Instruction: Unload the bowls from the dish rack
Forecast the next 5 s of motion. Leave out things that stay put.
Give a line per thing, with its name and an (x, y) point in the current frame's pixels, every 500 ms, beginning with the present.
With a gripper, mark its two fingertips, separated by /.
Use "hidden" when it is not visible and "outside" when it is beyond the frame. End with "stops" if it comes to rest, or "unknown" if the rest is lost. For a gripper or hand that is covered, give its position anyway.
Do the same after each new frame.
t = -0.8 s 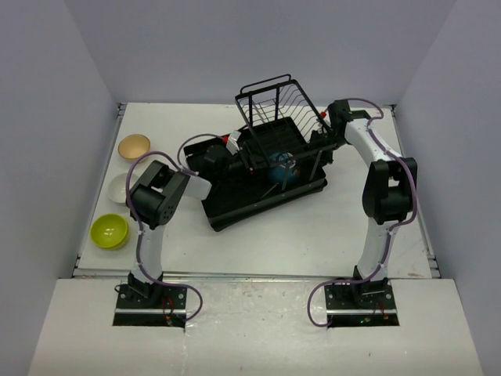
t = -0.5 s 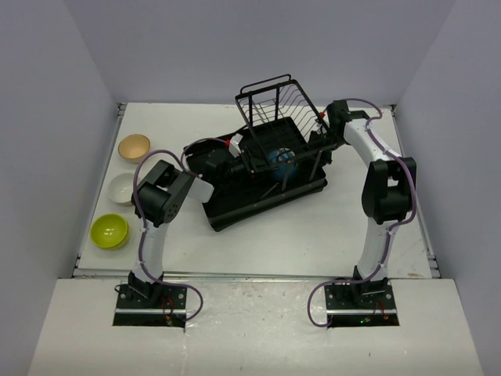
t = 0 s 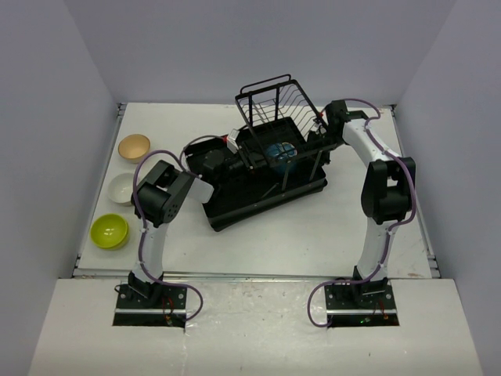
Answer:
blue bowl with tan interior: (282, 158) (281, 155) (280, 145) (280, 140) (279, 136) (280, 132) (281, 128) (281, 127) (280, 130) (278, 138) (273, 139)
robot's left gripper: (276, 167)/(278, 160) (274, 159)/(276, 154) (281, 157)/(281, 154) (279, 153)/(279, 149) (274, 146)/(275, 142) (274, 135)/(274, 133) (274, 130)/(274, 127) (275, 122)/(275, 122) (275, 126)/(275, 125) (274, 135)/(274, 135) (273, 138)/(273, 138)
robot's right gripper: (298, 169)/(301, 170) (298, 169)/(301, 170) (299, 171)/(301, 172) (299, 172)/(301, 173) (298, 172)/(300, 173) (299, 172)/(300, 172) (298, 172)/(300, 172) (298, 172)/(300, 172) (299, 171)/(300, 172) (307, 168)/(308, 169) (309, 159)/(310, 159)

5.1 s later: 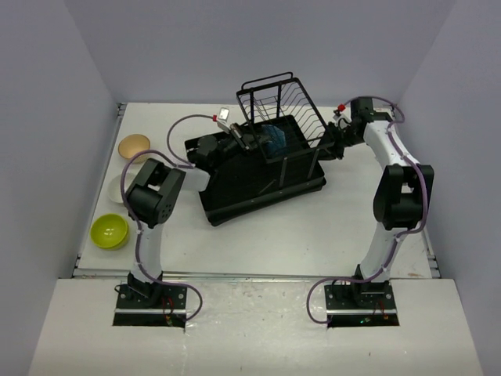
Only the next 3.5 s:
blue bowl with tan interior: (272, 139) (230, 142) (187, 160) (161, 182) (155, 197) (152, 204) (157, 203) (160, 201)
robot's left gripper: (271, 137)/(271, 136) (238, 136)/(238, 136) (196, 147)/(197, 147) (174, 171)/(175, 171) (171, 194)/(172, 193) (168, 199)/(169, 199) (173, 200)/(187, 197) (181, 160)/(201, 157)
robot's right gripper: (309, 158)/(310, 159) (320, 155)/(320, 155) (328, 147)/(329, 148) (327, 150)/(328, 151) (327, 150)/(328, 151) (327, 152)/(328, 153) (328, 153)/(330, 155) (330, 159)/(344, 169)

